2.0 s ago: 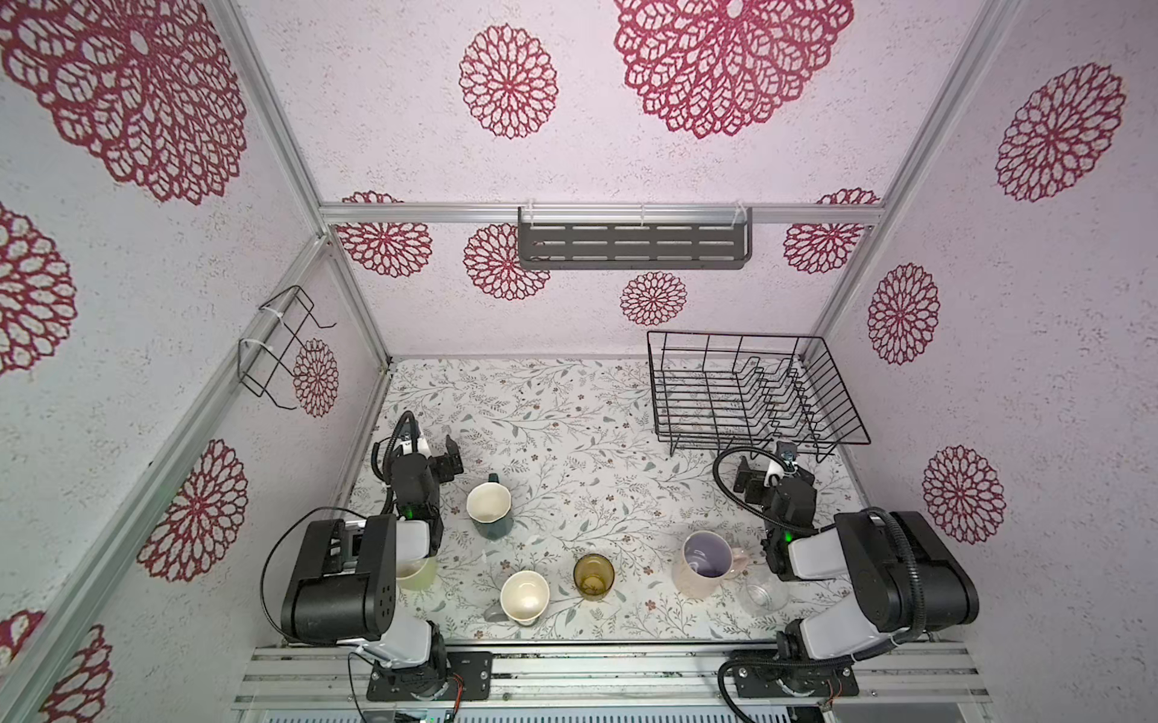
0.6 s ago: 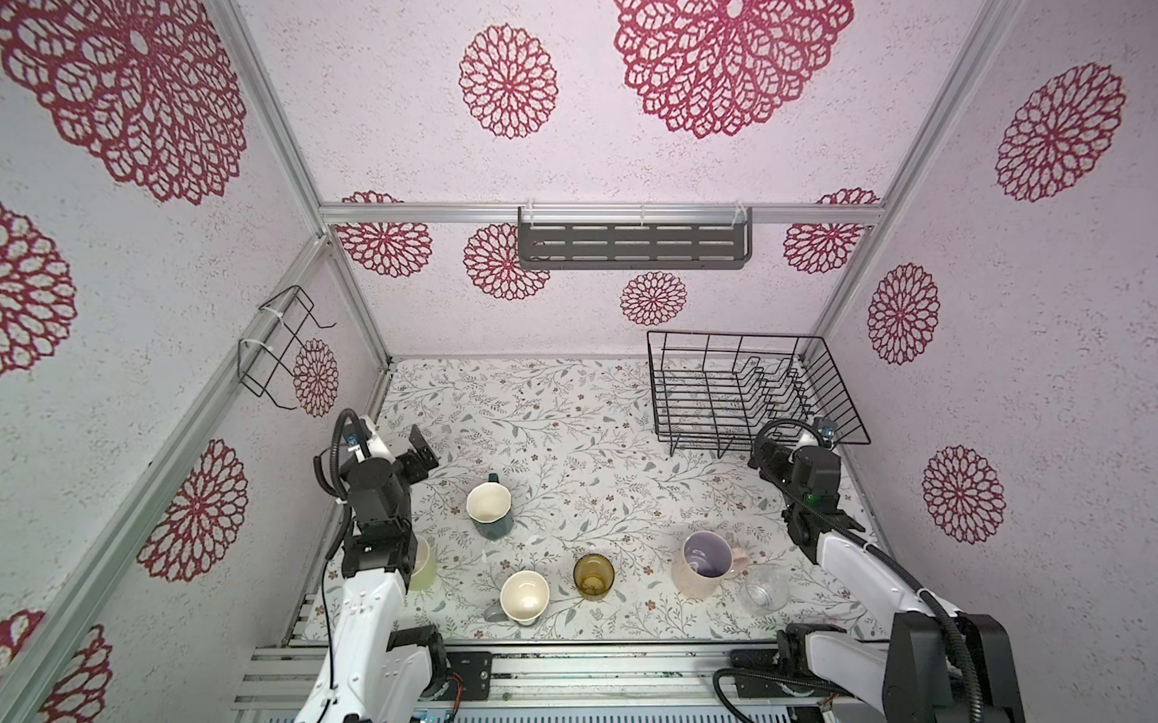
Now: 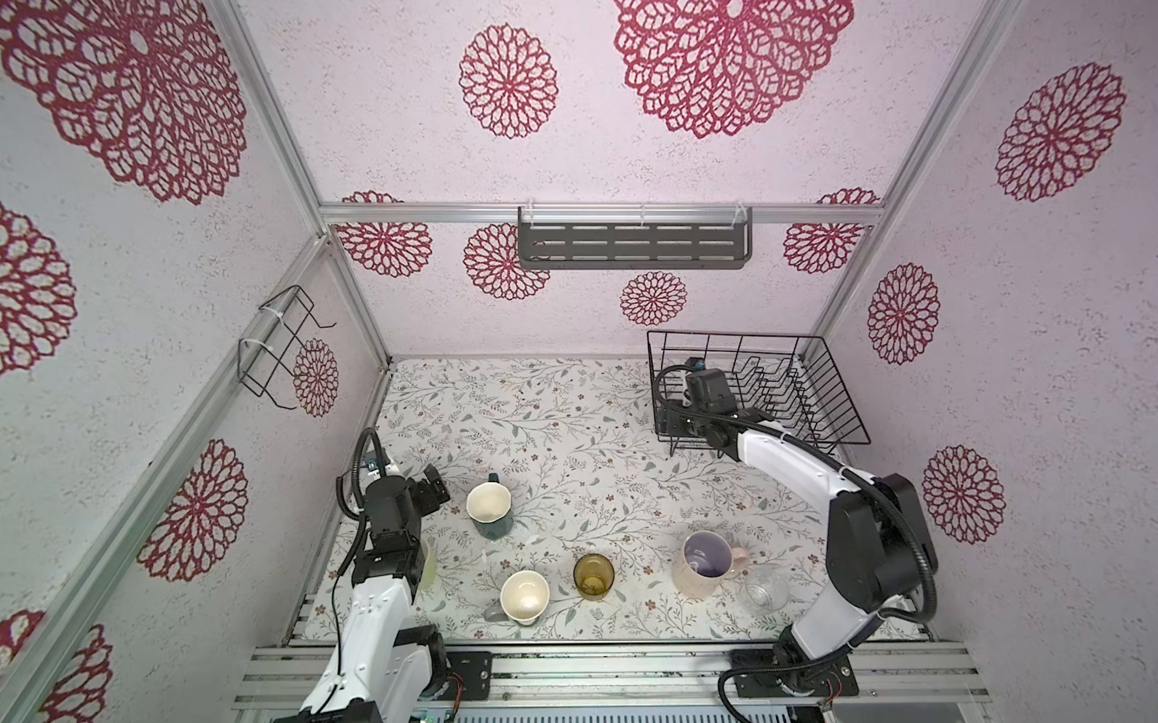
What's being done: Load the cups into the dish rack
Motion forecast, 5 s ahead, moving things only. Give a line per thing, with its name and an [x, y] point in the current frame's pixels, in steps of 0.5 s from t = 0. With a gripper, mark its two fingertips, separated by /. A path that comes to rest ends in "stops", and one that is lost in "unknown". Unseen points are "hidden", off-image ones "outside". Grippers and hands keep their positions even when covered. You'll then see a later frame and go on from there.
black wire dish rack: [751, 392] [749, 393] [727, 393] [667, 393] [630, 401] stops
teal mug: [490, 508] [490, 508] [490, 508] [490, 508] [490, 508] [490, 508] [490, 508] [490, 508] [490, 507] [490, 504] [512, 474]
robot's left gripper: [384, 488]/[430, 468] [383, 481]/[429, 459] [387, 477]/[428, 445] [407, 498]/[445, 463] [414, 495]/[453, 467] [415, 493]/[454, 467] [438, 505]/[472, 476] [453, 524]/[496, 498] [462, 522]/[485, 510] [472, 522]/[476, 520] [494, 487]/[498, 485]
robot's right gripper: [661, 413]/[691, 413] [644, 417]/[663, 416] [638, 423]/[645, 422] [568, 454]/[576, 451] [549, 457]/[571, 446] [633, 449]/[662, 440] [625, 460]/[662, 444] [666, 440]/[715, 432] [676, 441]/[725, 435] [679, 444]/[728, 439] [644, 455]/[684, 442]

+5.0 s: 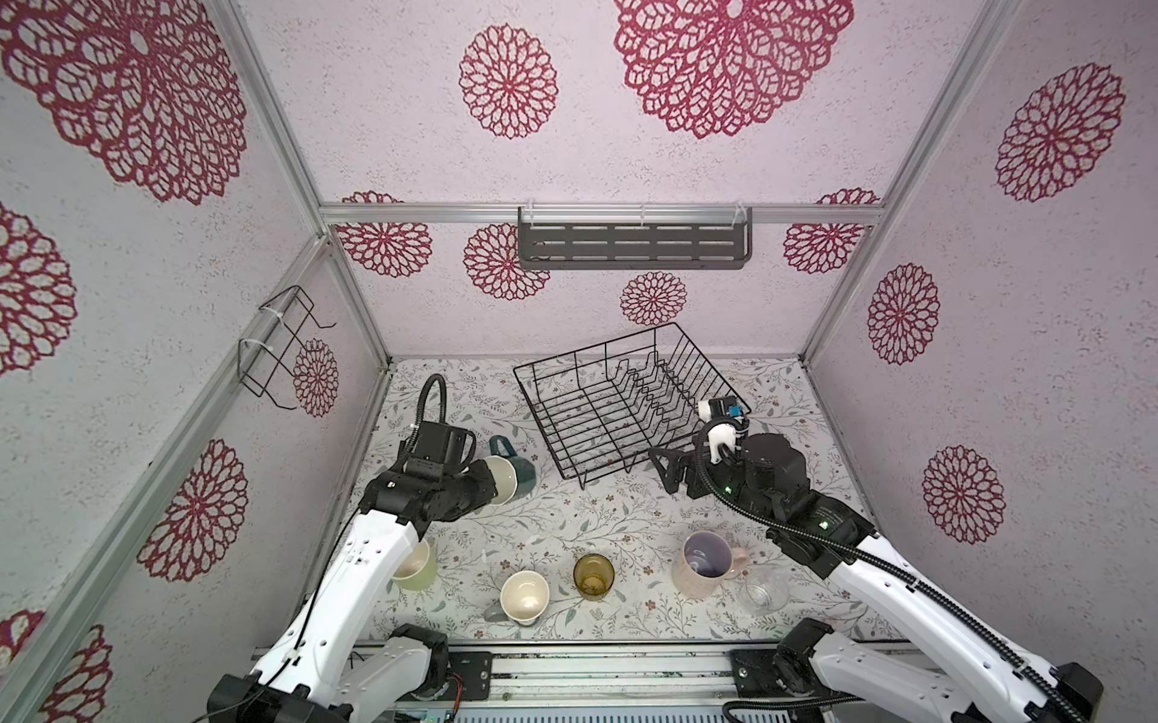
teal mug: [507, 475] [575, 455] [600, 433] [615, 420] [631, 419] [640, 422] [646, 421] [643, 422] stops
robot's left gripper: [490, 490]/[494, 488] [565, 464]/[568, 463] [586, 445]/[588, 443] [603, 430]/[605, 428] [624, 430]/[626, 429] [634, 434]/[635, 432] [639, 433]/[640, 431] [633, 431]/[638, 422] [588, 438]/[600, 422] [524, 446]/[547, 431] [485, 481]/[517, 465]
robot's right gripper: [648, 452]/[690, 441] [618, 476]/[635, 458] [623, 445]/[636, 446] [641, 422]/[645, 432] [652, 407]/[651, 417] [650, 414]/[642, 419] [648, 415]/[638, 417] [643, 416]/[634, 419] [636, 418]/[641, 427] [632, 405]/[656, 410] [618, 425]/[649, 416]

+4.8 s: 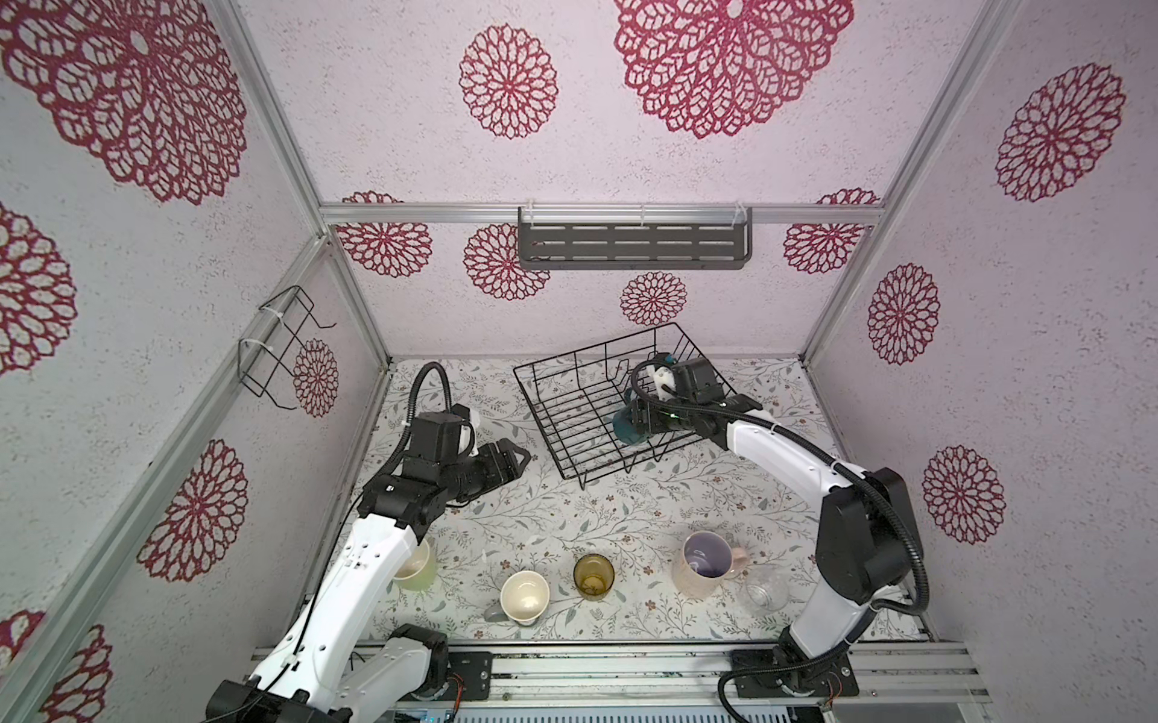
grey mug with cream interior: [523, 598] [523, 598] [523, 598] [523, 598] [523, 598] [523, 598] [523, 598] [523, 598] [524, 595] [533, 573] [550, 529]
robot's left gripper: [501, 471]/[530, 456] [477, 497]/[511, 480] [483, 501]/[515, 483] [485, 500]/[516, 483] [488, 505]/[519, 486] [497, 540]/[533, 527] [497, 573]/[536, 564] [498, 591]/[533, 587] [506, 589]/[526, 585] [515, 577]/[519, 576] [524, 535]/[529, 535]
robot's right gripper: [623, 416]/[654, 412] [622, 429]/[656, 421] [623, 422]/[659, 428] [622, 423]/[656, 433] [622, 416]/[663, 429] [635, 396]/[682, 404] [645, 426]/[692, 424] [647, 428]/[694, 424] [650, 430]/[697, 427] [658, 428]/[706, 426] [645, 438]/[688, 431]

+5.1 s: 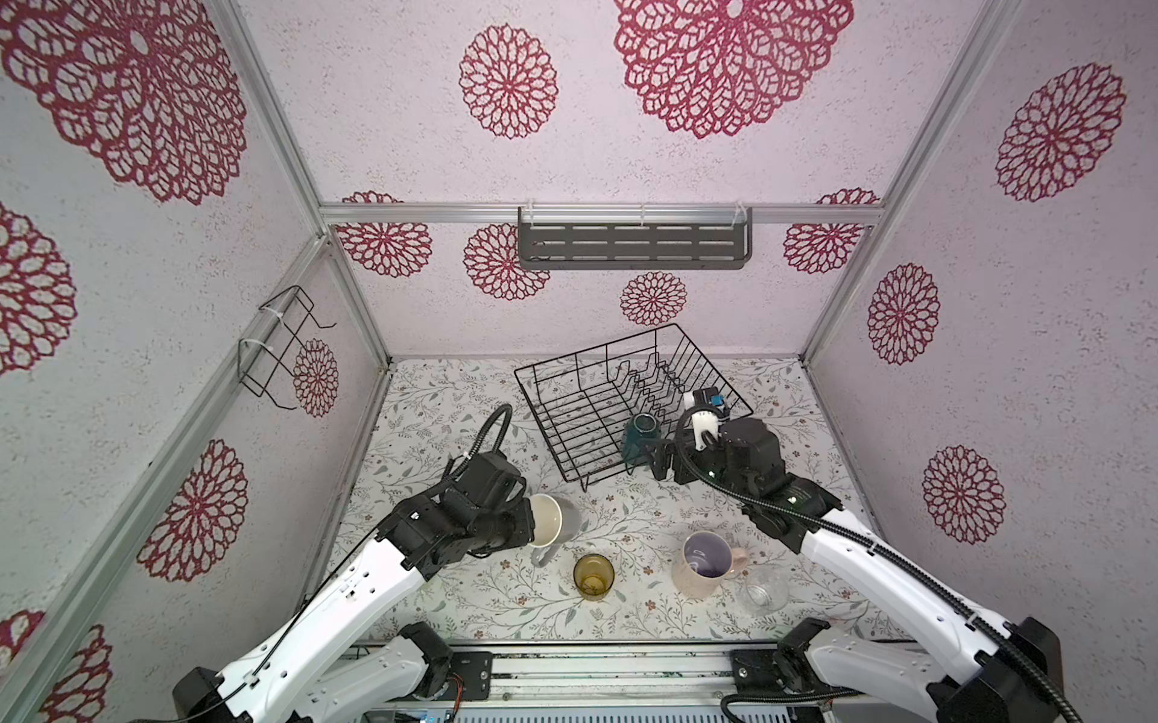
grey mug with cream interior: [552, 522] [585, 498] [617, 473] [625, 464] [623, 460] [620, 456] [616, 452] [610, 450] [603, 443] [598, 430] [597, 423]
robot's left gripper: [529, 526]/[534, 525] [580, 475]/[583, 473] [606, 467]/[607, 467] [610, 465]/[611, 464] [608, 460]/[610, 459] [605, 457]/[607, 456] [603, 458]/[605, 457] [596, 455]/[599, 453] [580, 461]/[590, 451] [545, 463]/[557, 451] [502, 485]/[527, 464]
robot's right gripper: [640, 444]/[680, 434] [634, 491]/[650, 449] [634, 509]/[629, 459] [623, 473]/[608, 441] [619, 464]/[604, 443] [609, 464]/[603, 449] [609, 461]/[601, 451] [602, 453]/[595, 448] [595, 445]/[594, 444] [584, 428]/[599, 427] [576, 420]/[600, 408]

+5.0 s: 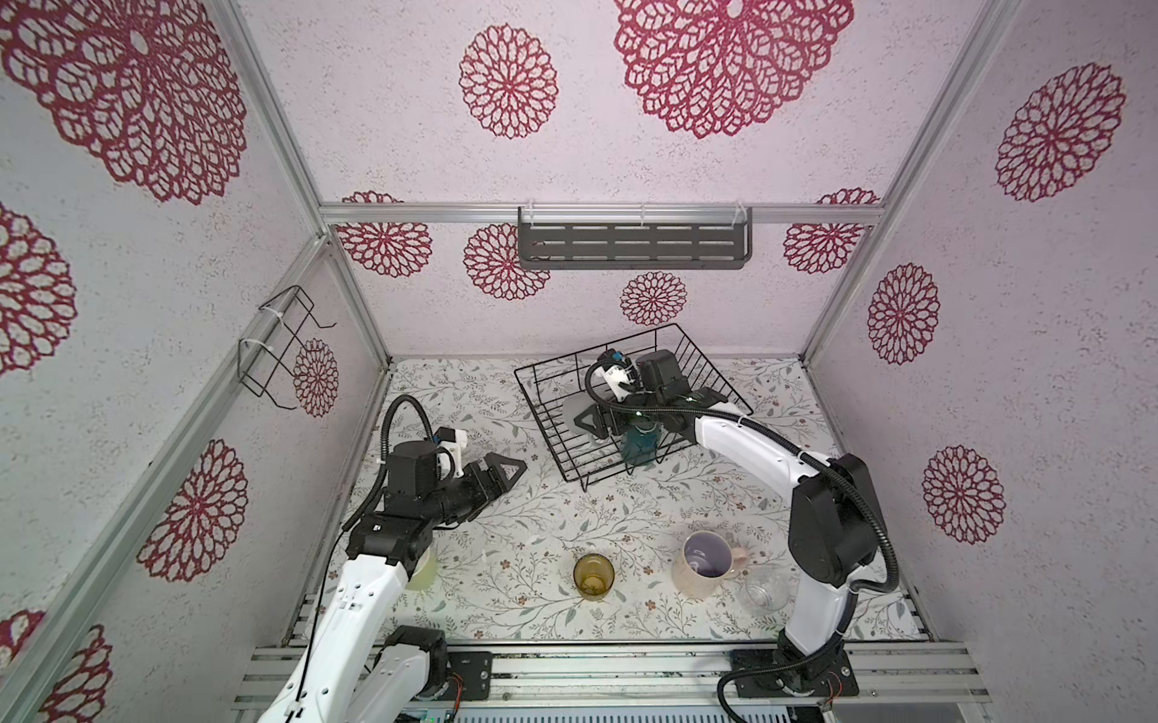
grey mug with cream interior: [597, 423] [587, 444] [592, 452] stops
robot's left gripper: [499, 487]/[525, 466] [432, 524]/[470, 490] [394, 553]/[431, 509] [388, 571]/[417, 520] [407, 568]/[428, 517] [404, 565]/[427, 514] [382, 578]/[408, 523] [378, 589]/[402, 537] [398, 589]/[421, 543] [407, 578]/[434, 536] [406, 578]/[435, 540]
robot's right gripper: [576, 422]/[599, 408] [571, 458]/[588, 431] [584, 468]/[598, 440] [584, 470]/[596, 440] [587, 473]/[596, 440] [588, 474]/[597, 438] [588, 476]/[597, 440] [587, 471]/[599, 429] [586, 439]/[613, 398] [587, 428]/[622, 391] [590, 437]/[625, 401]

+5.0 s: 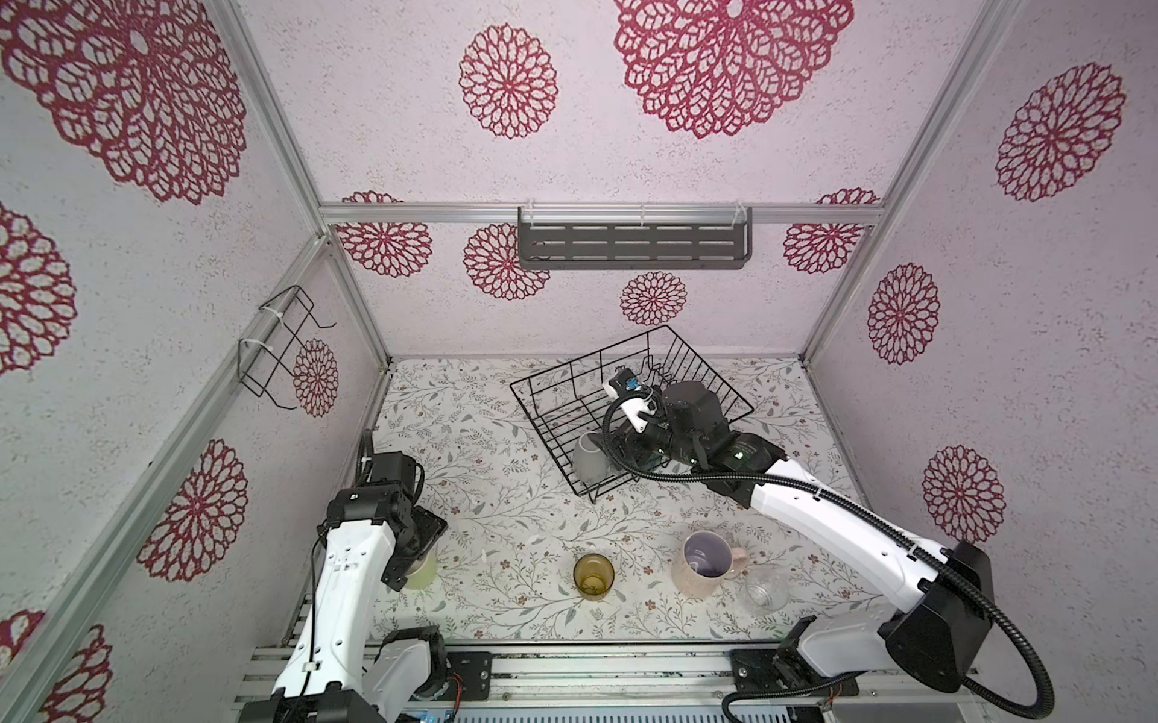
light green mug: [409, 562] [409, 557] [409, 557] [413, 555] [436, 541] [481, 506] [525, 472] [554, 456] [569, 454] [561, 454] [570, 446]
robot's left gripper: [406, 578]/[435, 540] [392, 548]/[423, 508] [408, 542]/[435, 510] [425, 546]/[445, 525] [453, 537]/[458, 532] [485, 492]/[489, 488] [542, 463]/[546, 461] [571, 451]/[574, 450] [586, 455]/[589, 455] [576, 458]/[579, 460] [588, 450]/[590, 451]
robot's right gripper: [590, 437]/[625, 401] [594, 438]/[629, 401] [594, 438]/[629, 402] [596, 446]/[631, 410] [607, 454]/[645, 424] [619, 459]/[660, 435] [606, 465]/[639, 457] [603, 430]/[605, 461] [595, 419]/[588, 455] [588, 431]/[587, 462] [577, 429]/[574, 453]

